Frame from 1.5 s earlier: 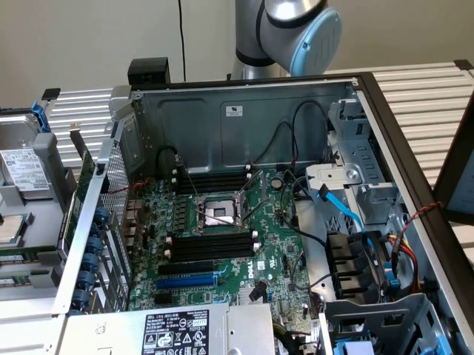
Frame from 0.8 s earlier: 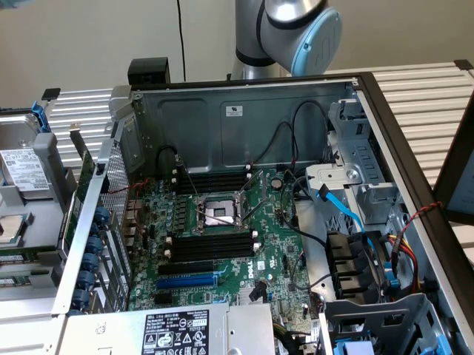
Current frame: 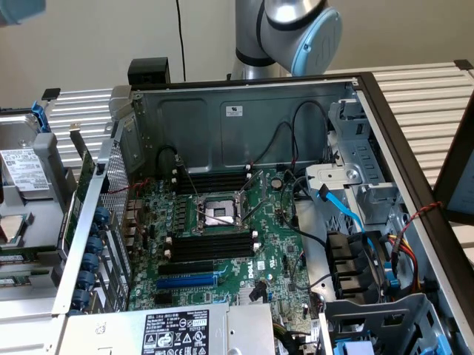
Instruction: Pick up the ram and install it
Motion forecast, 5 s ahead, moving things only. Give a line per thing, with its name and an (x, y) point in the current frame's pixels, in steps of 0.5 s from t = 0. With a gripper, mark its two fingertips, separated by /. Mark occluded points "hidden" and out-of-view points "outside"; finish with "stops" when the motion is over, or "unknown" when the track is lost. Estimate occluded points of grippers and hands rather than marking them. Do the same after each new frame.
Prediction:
black robot gripper: (5, 243)/(7, 234) (6, 250)/(8, 240) (7, 257)/(10, 246) (8, 263)/(11, 252) (9, 269)/(13, 257) (8, 270)/(13, 259) (8, 272)/(13, 261) (9, 275)/(13, 263) (10, 277)/(14, 265) (12, 280)/(16, 268) (13, 281)/(16, 269)

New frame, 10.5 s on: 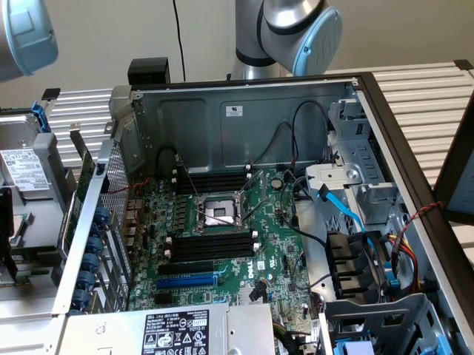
green RAM stick: (13, 280) (13, 280) (13, 280) (13, 280) (12, 280) (12, 278) (11, 277) (10, 274) (8, 270) (6, 265) (4, 259)
black robot gripper: (14, 279)/(16, 276) (14, 279)/(16, 276) (14, 279)/(16, 276) (14, 279)/(16, 276) (14, 278)/(15, 275) (13, 277)/(14, 274) (12, 275)/(13, 272) (10, 272)/(11, 269) (8, 269)/(9, 266) (7, 267)/(8, 264) outside

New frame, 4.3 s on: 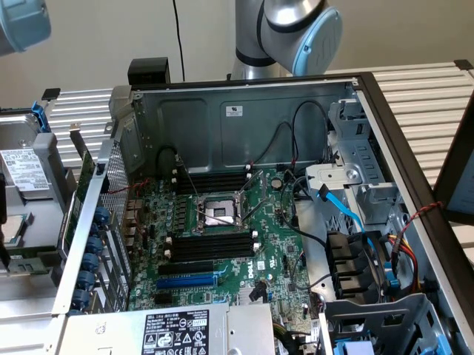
green RAM stick: (7, 268) (5, 261) (3, 255) (1, 248) (0, 241) (0, 234) (0, 228) (0, 221) (0, 215) (0, 208) (0, 201)

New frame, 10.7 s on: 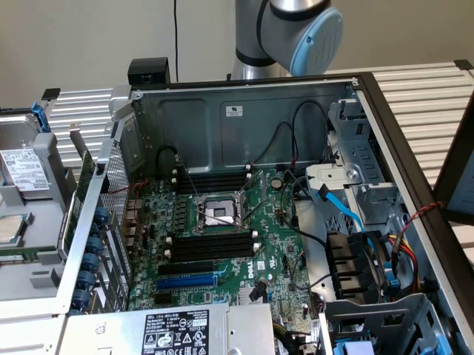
green RAM stick: hidden hidden (0, 150) (0, 149) (8, 148) (18, 146) (28, 145) (44, 144) (61, 142) (77, 141) (95, 139)
black robot gripper: outside outside outside outside outside outside (27, 141)/(30, 137) (44, 140)/(47, 135) (60, 138)/(63, 134) (77, 137)/(80, 132) (95, 135)/(97, 131)

